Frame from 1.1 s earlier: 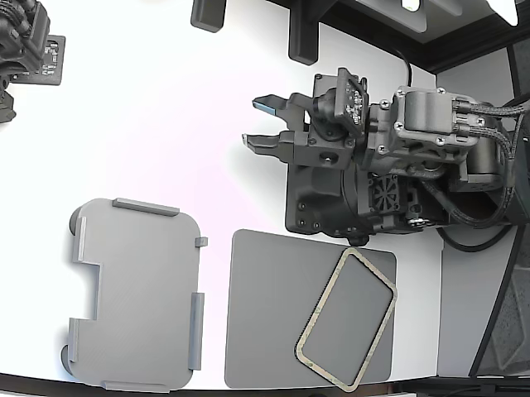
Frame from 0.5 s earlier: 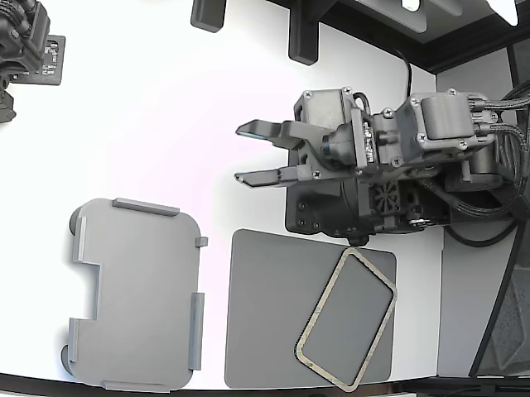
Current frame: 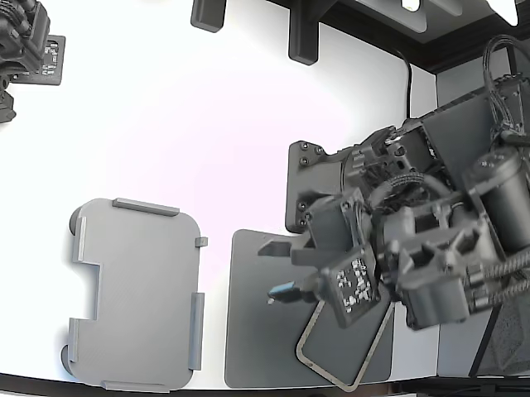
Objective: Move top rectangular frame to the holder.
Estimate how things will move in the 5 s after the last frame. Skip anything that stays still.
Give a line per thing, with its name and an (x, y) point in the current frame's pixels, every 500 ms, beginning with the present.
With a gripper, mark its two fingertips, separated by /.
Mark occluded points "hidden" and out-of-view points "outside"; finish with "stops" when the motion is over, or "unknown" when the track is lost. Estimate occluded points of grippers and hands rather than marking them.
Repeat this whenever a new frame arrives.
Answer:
tan rectangular frame: (348, 319) (348, 319) (348, 319) (348, 319) (348, 319) (348, 319) (349, 323) (349, 328) (290, 386) (185, 366) (130, 299)
right gripper: (258, 252)/(268, 295) (292, 326)/(306, 353) (320, 333)/(332, 363) (314, 324)/(326, 352) (311, 323)/(323, 347) (301, 318)/(314, 340) (311, 321)/(315, 327) (311, 321)/(316, 327) (269, 344)/(270, 351) (211, 306)/(206, 313) (176, 257)/(173, 262)

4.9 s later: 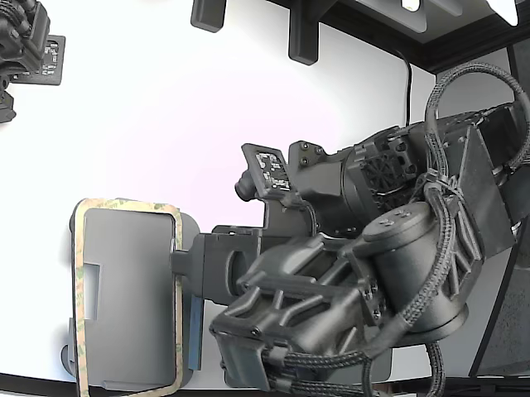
tan rectangular frame: (128, 299) (137, 299) stops
right gripper: (174, 256)/(171, 261) (183, 260)/(181, 266) (183, 258)/(181, 265) (184, 256)/(181, 263) (183, 257)/(181, 264) (185, 257)/(183, 264) (185, 257)/(182, 264) (185, 257)/(178, 264) (187, 251)/(164, 256) (230, 175)/(212, 196) (274, 99)/(260, 136)

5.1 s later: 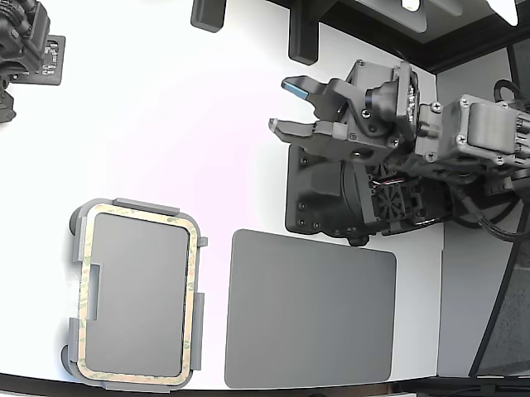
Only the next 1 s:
right gripper: (282, 84)/(270, 124) (265, 95)/(255, 133) (251, 103)/(243, 141)

